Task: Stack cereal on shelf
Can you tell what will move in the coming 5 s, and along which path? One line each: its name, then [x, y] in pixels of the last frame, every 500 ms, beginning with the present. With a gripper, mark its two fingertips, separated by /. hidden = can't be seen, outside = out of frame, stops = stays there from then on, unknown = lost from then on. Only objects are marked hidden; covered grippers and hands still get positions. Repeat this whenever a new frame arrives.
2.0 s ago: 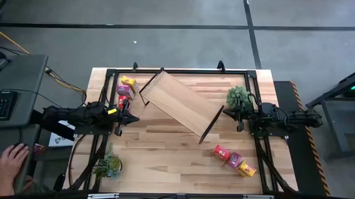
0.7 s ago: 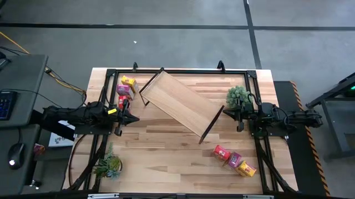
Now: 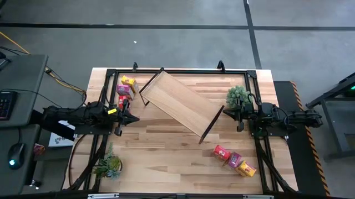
robot's right gripper: [223, 111]/[223, 111] [223, 111]/[223, 111] [223, 111]/[223, 111] [235, 99]/[235, 99] [220, 115]/[220, 109] [224, 145]/[229, 139] [220, 152]/[226, 145] [218, 153]/[223, 146] [218, 154]/[223, 147] [219, 157]/[224, 149] [219, 158]/[224, 150]

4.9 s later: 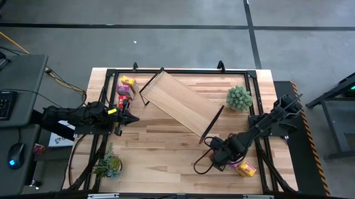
red cereal box: [219, 155] [219, 155] hidden hidden [193, 145] [198, 116] [201, 106] [209, 105] [210, 104] stops
robot's right gripper: [219, 158]/[224, 151] [219, 158]/[224, 150] [219, 156]/[224, 148] [222, 156]/[224, 152] [207, 157]/[207, 153] [204, 114]/[206, 110] [205, 107]/[207, 104] [214, 105]/[216, 102] [215, 104]/[217, 101] stops

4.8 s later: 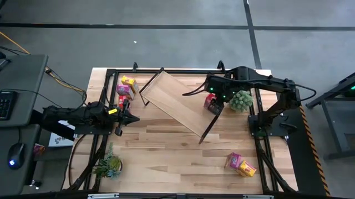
robot's right gripper: [213, 105]/[218, 99] [214, 103]/[218, 96] [212, 103]/[216, 97] [205, 102]/[209, 95] [203, 96]/[207, 90] [196, 92]/[200, 86] [193, 94]/[196, 87] [198, 94]/[201, 87] [196, 108]/[196, 107] [210, 118]/[210, 118] [220, 123]/[220, 123]

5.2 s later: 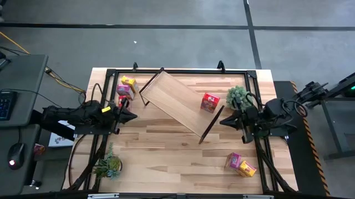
red cereal box: [124, 104] [124, 104] [124, 104] [124, 104] [124, 104] [125, 104] [125, 104] [126, 104] [136, 110] [152, 121] [174, 120]
robot's left gripper: [137, 117]/[137, 117] [138, 97]/[138, 104] [136, 100]/[141, 106] [117, 94]/[126, 98] [116, 96]/[126, 98] [116, 98]/[127, 99] [118, 100]/[128, 101] [120, 101]/[127, 102] [124, 107]/[129, 110] [148, 118]/[149, 123] [184, 112]/[183, 119]

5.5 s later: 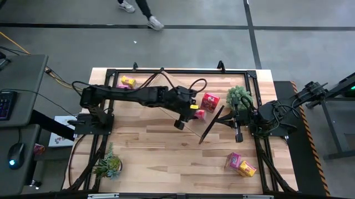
red cereal box: [197, 115] [201, 114] [202, 114] [203, 112] stops
robot's left gripper: [201, 111]/[198, 118] [203, 109]/[200, 116] [204, 108]/[200, 118] [202, 101]/[198, 112] [194, 111]/[193, 115] [187, 114]/[187, 114] [193, 116]/[193, 116] [193, 111]/[193, 111] [189, 124]/[189, 124] [197, 120]/[197, 120] [197, 112]/[197, 112]
robot's right gripper: [215, 121]/[215, 121] [215, 121]/[215, 121] [215, 120]/[215, 120] [215, 120]/[215, 120] [215, 118]/[215, 118] [220, 97]/[220, 97] [219, 92]/[219, 92] [215, 98]/[215, 98] [216, 98]/[216, 98] [215, 101]/[215, 101] [215, 102]/[215, 102]

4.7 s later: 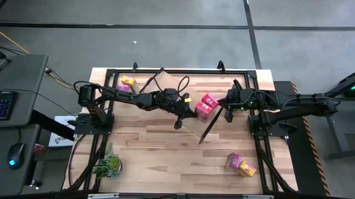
robot's left gripper: [197, 116]/[197, 116] [197, 115]/[197, 115] [198, 121]/[198, 121] [201, 120]/[201, 120] [205, 117]/[205, 117] [204, 117]/[204, 117] [189, 101]/[189, 101] [195, 103]/[195, 103] [196, 103]/[196, 103] [199, 105]/[199, 105] [191, 103]/[191, 103]
robot's right gripper: [215, 102]/[215, 102] [215, 102]/[215, 102] [217, 97]/[217, 97] [222, 94]/[222, 94] [221, 94]/[221, 94] [222, 95]/[222, 95] stops

